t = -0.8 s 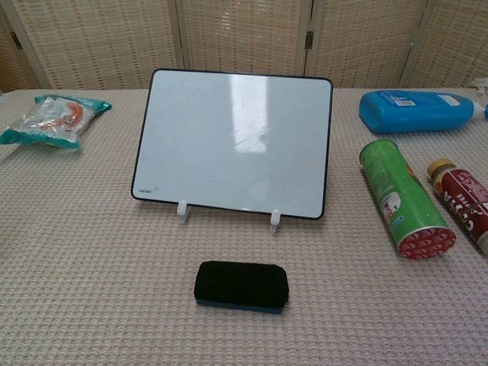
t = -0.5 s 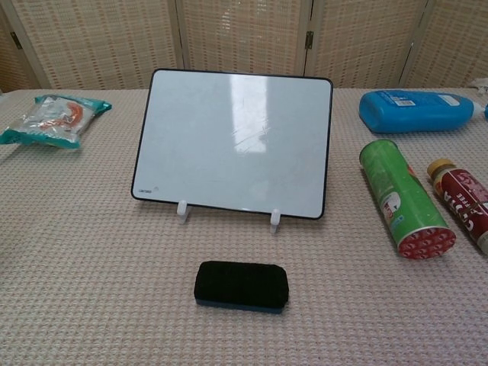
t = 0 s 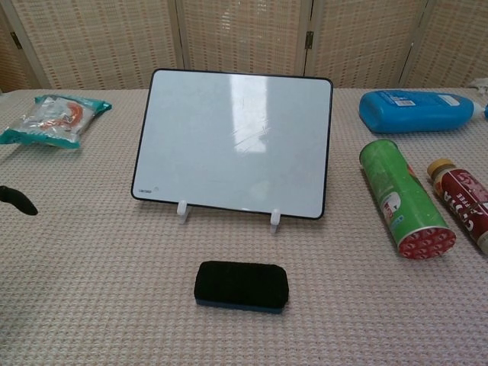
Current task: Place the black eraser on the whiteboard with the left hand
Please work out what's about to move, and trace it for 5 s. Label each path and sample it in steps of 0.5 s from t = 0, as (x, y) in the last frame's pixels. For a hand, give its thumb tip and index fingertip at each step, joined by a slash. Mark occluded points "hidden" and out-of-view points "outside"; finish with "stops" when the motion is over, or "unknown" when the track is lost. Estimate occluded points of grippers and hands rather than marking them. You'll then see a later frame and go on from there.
black eraser: (241, 287) (241, 287) (241, 287) (241, 287) (241, 287) (252, 279) (238, 206) (235, 139) (248, 147) stops
left robot hand: (0, 290)/(35, 213) (85, 307)/(125, 239) (162, 304)/(191, 247) (200, 317)/(226, 257) (220, 313)/(242, 261) (239, 303)/(255, 257) (228, 229)/(239, 185) (226, 161)/(236, 120) (239, 168)/(250, 129) (244, 174)/(257, 118) (226, 185)/(247, 102)

